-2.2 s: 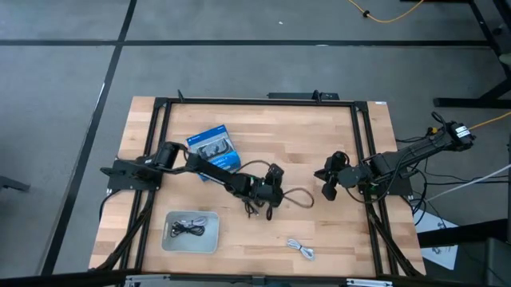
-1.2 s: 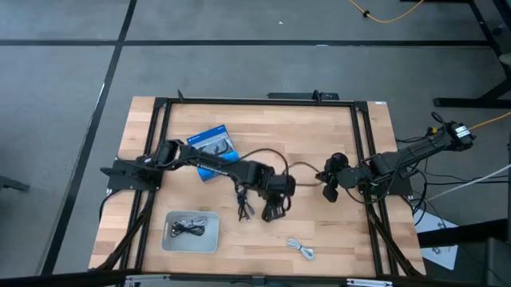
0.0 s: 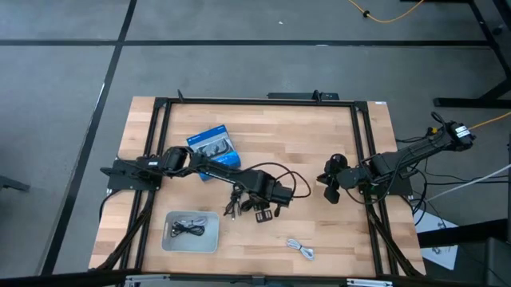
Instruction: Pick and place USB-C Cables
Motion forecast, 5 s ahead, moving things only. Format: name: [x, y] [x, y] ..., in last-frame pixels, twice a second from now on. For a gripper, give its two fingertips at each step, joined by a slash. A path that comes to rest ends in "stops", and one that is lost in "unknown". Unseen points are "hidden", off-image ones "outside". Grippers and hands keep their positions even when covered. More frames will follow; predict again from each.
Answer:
tightly bundled black cable: [255, 196] [255, 196] hidden hidden hidden [182, 227] hidden hidden hidden hidden hidden
robot's left gripper: [260, 197]/[262, 203] [256, 196]/[259, 202] [256, 201]/[257, 205] [242, 191]/[243, 193] [211, 231]/[211, 233] [181, 223]/[182, 226] [193, 221]/[194, 224] [190, 224]/[191, 229] [192, 222]/[193, 226] [192, 222]/[192, 226] [199, 227]/[199, 231]
robot's right gripper: [317, 180]/[318, 179] [318, 180]/[319, 179] [318, 180]/[319, 179] [319, 180]/[320, 178] [320, 180]/[321, 178] [321, 181]/[322, 179] [322, 181]/[322, 179] [322, 182]/[323, 181] [327, 194]/[327, 192] [326, 192]/[326, 190] [324, 188]/[325, 186]

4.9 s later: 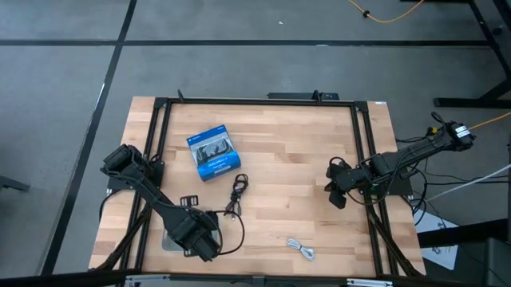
white bundled cable: [300, 249] [300, 249] [300, 249] [300, 249] [300, 249] [300, 249] [300, 249] [299, 247] [290, 237] [281, 227] [281, 226]
robot's left gripper: [195, 223]/[195, 227] [196, 237]/[196, 241] [186, 231]/[188, 239] [203, 236]/[207, 243] [265, 198]/[267, 206] [268, 185]/[270, 193] stops
robot's right gripper: [325, 190]/[326, 189] [324, 187]/[325, 185] [324, 187]/[325, 186] [324, 187]/[325, 186] [324, 197]/[323, 195] [316, 222]/[315, 221] [321, 256]/[320, 254] [311, 264]/[310, 261] [297, 241]/[296, 239] [283, 224]/[282, 222] [289, 221]/[288, 219]

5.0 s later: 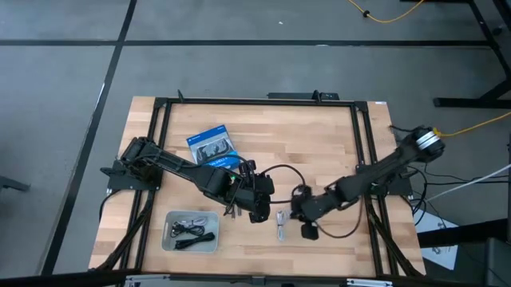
white bundled cable: [281, 226] [281, 226] [281, 226] [280, 225] [277, 224] [274, 223] [267, 221] hidden hidden hidden hidden
robot's left gripper: [268, 185]/[270, 193] [278, 189]/[280, 197] [296, 208]/[296, 215] [298, 212]/[299, 219] [287, 214]/[288, 221] [274, 210]/[275, 217] [271, 215]/[269, 223] [273, 217]/[269, 223] [268, 218]/[265, 224] [260, 212]/[260, 213] [227, 227]/[227, 227]
robot's right gripper: [291, 220]/[291, 218] [325, 205]/[326, 203] [333, 207]/[333, 205] [335, 203]/[336, 201] stops

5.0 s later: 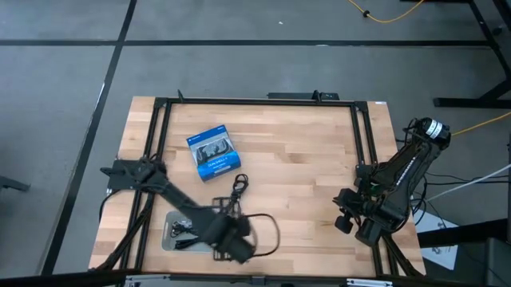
looped black cable: [237, 196] [237, 196] [237, 196] [237, 196] [237, 197] [240, 202] [253, 204] hidden [187, 233] [185, 229] [194, 225]
robot's left gripper: [227, 227]/[227, 227] [193, 227]/[193, 228] [191, 227]/[192, 233] [243, 193]/[246, 197] [241, 187]/[244, 192] [238, 201]/[240, 205] [261, 196]/[261, 197] [222, 220]/[223, 221] [194, 226]/[194, 227] [193, 223]/[194, 228] [178, 230]/[179, 235]

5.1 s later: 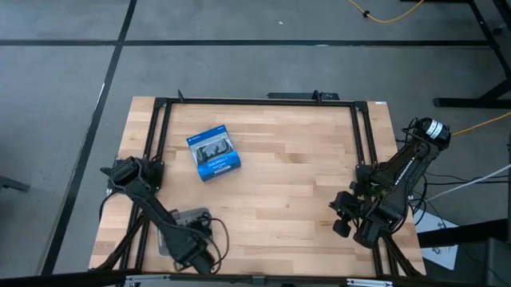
tightly bundled black cable: hidden [194, 240] [194, 240] [197, 237] [204, 232] stops
looped black cable: [196, 224] [196, 224] [196, 224] [200, 220] [208, 216] stops
white bundled cable: hidden [186, 235] hidden hidden hidden hidden [200, 227] stops
grey plastic bin: [185, 232] [185, 232] [186, 232] [190, 228] [198, 223] [201, 222] stops
robot's left gripper: [170, 235]/[171, 240] [145, 245]/[145, 245] [148, 232]/[148, 232] [158, 221]/[158, 221] [170, 210]/[170, 210] [170, 213]/[170, 213] [168, 214]/[168, 214] [174, 214]/[174, 214] [193, 171]/[193, 172] [198, 178]/[198, 178] [205, 186]/[205, 187]
robot's right gripper: [330, 206]/[331, 204] [330, 206]/[331, 204] [330, 206]/[331, 205] [330, 207]/[331, 205] [330, 206]/[331, 205] [330, 206]/[331, 204] [331, 207]/[332, 206] [328, 208]/[328, 206] [338, 175]/[338, 172] [339, 194]/[338, 192] [340, 199]/[339, 197]

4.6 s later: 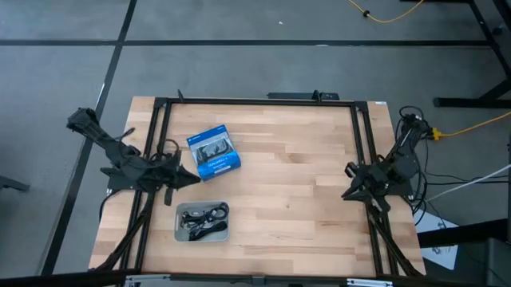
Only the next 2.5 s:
robot's right gripper: [343, 198]/[342, 196] [335, 195]/[334, 193] [328, 191]/[327, 189] stops

